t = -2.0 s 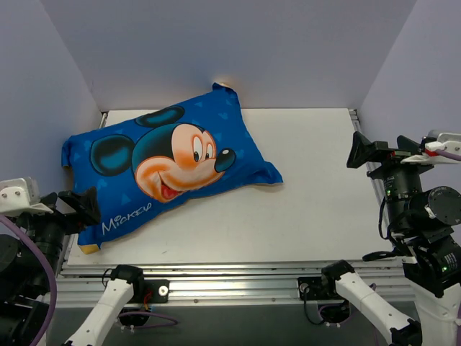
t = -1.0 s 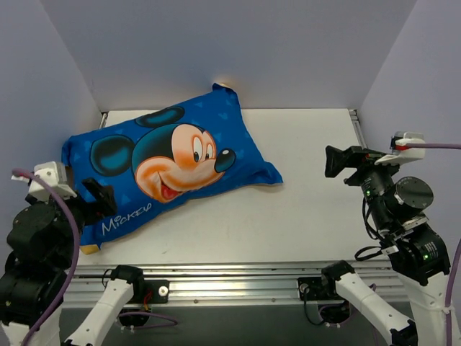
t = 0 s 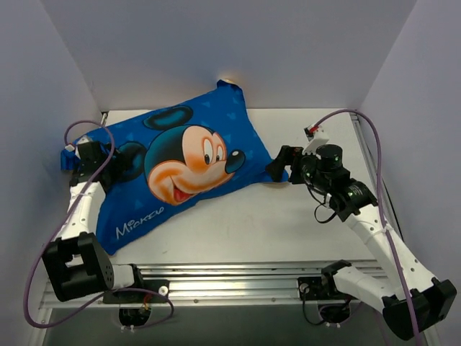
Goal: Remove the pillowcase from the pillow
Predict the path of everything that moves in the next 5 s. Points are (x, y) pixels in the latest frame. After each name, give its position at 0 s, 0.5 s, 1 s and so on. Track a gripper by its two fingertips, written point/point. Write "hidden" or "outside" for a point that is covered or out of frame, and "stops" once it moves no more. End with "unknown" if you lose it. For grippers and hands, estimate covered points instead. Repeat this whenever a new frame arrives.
blue and yellow Mickey pillowcase: (175, 161) (230, 174) (232, 177) (243, 185) (245, 185) (241, 182) (264, 160) (246, 188) (228, 202) (220, 198) (196, 179)
robot's left gripper: (115, 179)/(132, 162) (176, 197)/(196, 187) (178, 172)/(198, 163) (187, 202)/(208, 196) (197, 166)/(219, 160) (199, 183)/(218, 175) (220, 168)/(239, 160) (180, 185)/(198, 173) (154, 191)/(175, 179) (173, 200)/(193, 188) (161, 198)/(181, 186)
robot's right gripper: (266, 167)/(288, 166) (256, 170)/(276, 173) (265, 164)/(287, 169) (279, 152)/(300, 159) (291, 144)/(305, 158) (271, 155)/(271, 155) (260, 113)/(260, 113) (203, 163)/(206, 162) (211, 155)/(232, 148) (245, 181)/(265, 179) (204, 139)/(218, 134)

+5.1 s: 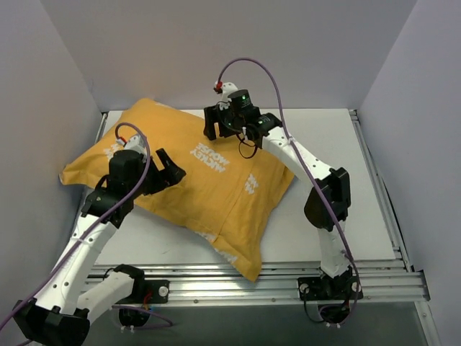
robot's left gripper: (164, 180)/(185, 172) (203, 170)/(228, 177) (215, 165)/(239, 174) (213, 170)/(237, 179) (218, 164)/(242, 172) (230, 163)/(239, 166) (234, 165)/(234, 165) (234, 165)/(234, 165) (224, 161)/(224, 161) (215, 164)/(215, 164) (216, 167)/(216, 167)
robot's right gripper: (204, 132)/(219, 126) (276, 146)/(296, 150) (262, 162)/(281, 167) (243, 156)/(263, 159) (238, 150)/(258, 152) (235, 148)/(254, 151) (256, 147)/(275, 152) (243, 166)/(253, 167) (269, 173)/(269, 173) (285, 180)/(286, 180) (246, 149)/(265, 151)

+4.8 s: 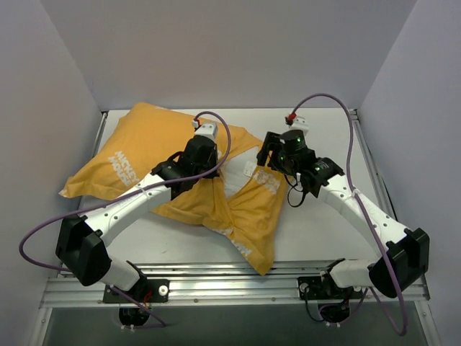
blue and yellow Mickey pillowcase: (186, 173) (187, 174) (189, 174) (185, 175) (184, 176) (183, 177) (182, 176) (179, 182) (180, 194) (179, 196) (171, 194)
white pillow: (189, 172) (190, 172) (192, 172) (188, 174) (187, 175) (186, 175) (185, 175) (181, 179) (181, 190) (180, 191) (173, 189)
robot's left gripper: (216, 165)/(216, 165) (215, 170)/(215, 170) (215, 171)/(216, 170) (234, 134)/(255, 149) (261, 145)/(273, 159) (253, 154)/(265, 170) (255, 166)/(255, 166) (244, 169)/(244, 169) (234, 180)/(234, 180) (224, 177)/(225, 177) (236, 156)/(236, 156)
robot's right gripper: (259, 156)/(275, 159) (271, 164)/(284, 167) (273, 174)/(273, 174) (265, 164)/(265, 164) (261, 169)/(261, 169) (263, 170)/(263, 170) (265, 169)/(265, 169) (274, 167)/(274, 167) (275, 168)/(275, 168) (273, 171)/(274, 171) (264, 165)/(279, 169)

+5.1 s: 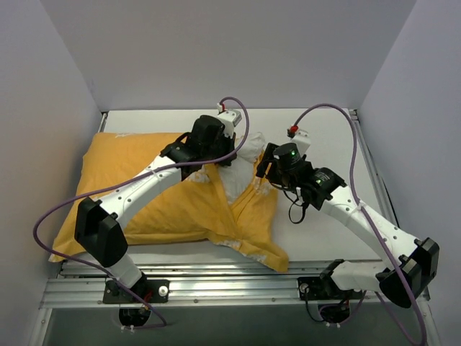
blue and yellow Mickey pillowcase: (170, 193) (165, 190) (165, 190) (173, 201) (174, 205) (177, 206) (178, 202) (179, 202) (176, 201) (174, 202) (181, 201)
white pillow: (172, 189) (168, 186) (168, 186) (176, 195) (177, 200) (180, 202) (180, 199) (181, 198) (180, 196) (180, 196) (187, 197)
robot's left gripper: (236, 154)/(236, 154) (235, 143)/(235, 143) (235, 144)/(235, 144) (224, 139)/(224, 139) (219, 141)/(222, 141) (251, 152)/(265, 173) (258, 175)/(266, 199) (258, 185)/(259, 185) (241, 165)/(241, 165) (241, 155)/(241, 155) (221, 142)/(244, 148)
robot's right gripper: (259, 168)/(274, 172) (244, 181)/(261, 186) (238, 185)/(254, 188) (271, 200)/(271, 200) (269, 204)/(269, 204) (264, 203)/(264, 203) (265, 201)/(265, 201) (272, 198)/(272, 198) (282, 194)/(282, 194) (276, 192)/(277, 193) (289, 171)/(306, 177)

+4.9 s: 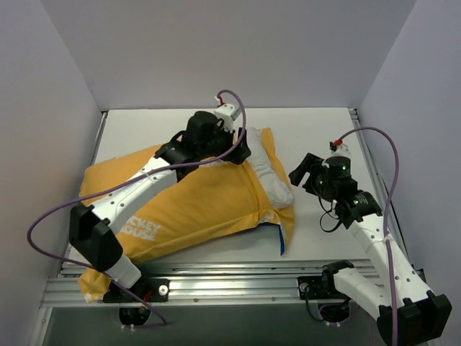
blue and yellow Mickey pillowcase: (181, 201) (181, 200) (180, 179) (177, 173) (170, 168) (171, 168) (177, 168) (182, 168) (183, 172) (180, 173) (232, 177)
white pillow: (187, 197) (187, 197) (182, 176) (178, 170) (171, 164) (173, 164) (184, 164) (192, 165) (187, 174) (185, 178) (224, 179)
robot's left gripper: (233, 145)/(251, 153) (163, 185)/(189, 181) (174, 155)/(198, 152) (177, 176)/(201, 174) (187, 221)/(207, 212) (200, 208)/(201, 207) (177, 192)/(177, 192) (180, 189)/(180, 189) (150, 187)/(172, 178) (157, 183)/(181, 177) (186, 171)/(210, 171)
robot's right gripper: (290, 176)/(306, 182) (259, 182)/(277, 185) (240, 195)/(241, 195) (232, 194)/(232, 193) (228, 189)/(228, 189) (228, 189)/(228, 189) (262, 171)/(263, 171) (268, 182)/(268, 182) (265, 172)/(283, 171) (244, 178)/(249, 177) (225, 227)/(225, 227)

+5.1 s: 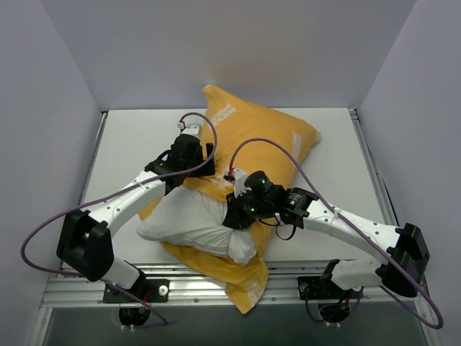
blue and yellow Mickey pillowcase: (240, 177) (243, 156) (243, 156) (241, 155) (241, 155) (242, 155) (246, 151) (253, 145) (255, 142) (258, 135) (269, 134)
white pillow: (230, 180) (234, 154) (236, 153) (233, 153) (233, 153) (234, 152) (234, 152) (235, 150) (238, 147) (239, 147) (244, 157)
robot's left gripper: (191, 167)/(214, 166) (162, 133)/(187, 125) (142, 191)/(165, 180) (167, 203)/(187, 192) (191, 204)/(212, 197) (202, 202)/(202, 202) (189, 188)/(189, 188) (192, 181)/(192, 181) (209, 161)/(210, 161) (201, 167)/(201, 167) (178, 199)/(178, 199)
robot's right gripper: (224, 225)/(224, 225) (207, 187)/(207, 187) (187, 177)/(197, 172) (243, 151)/(264, 147) (225, 190)/(243, 182) (208, 208)/(227, 200) (239, 183)/(239, 183) (249, 176)/(260, 177) (238, 208)/(253, 205) (233, 195)/(234, 194) (281, 178)/(281, 178)

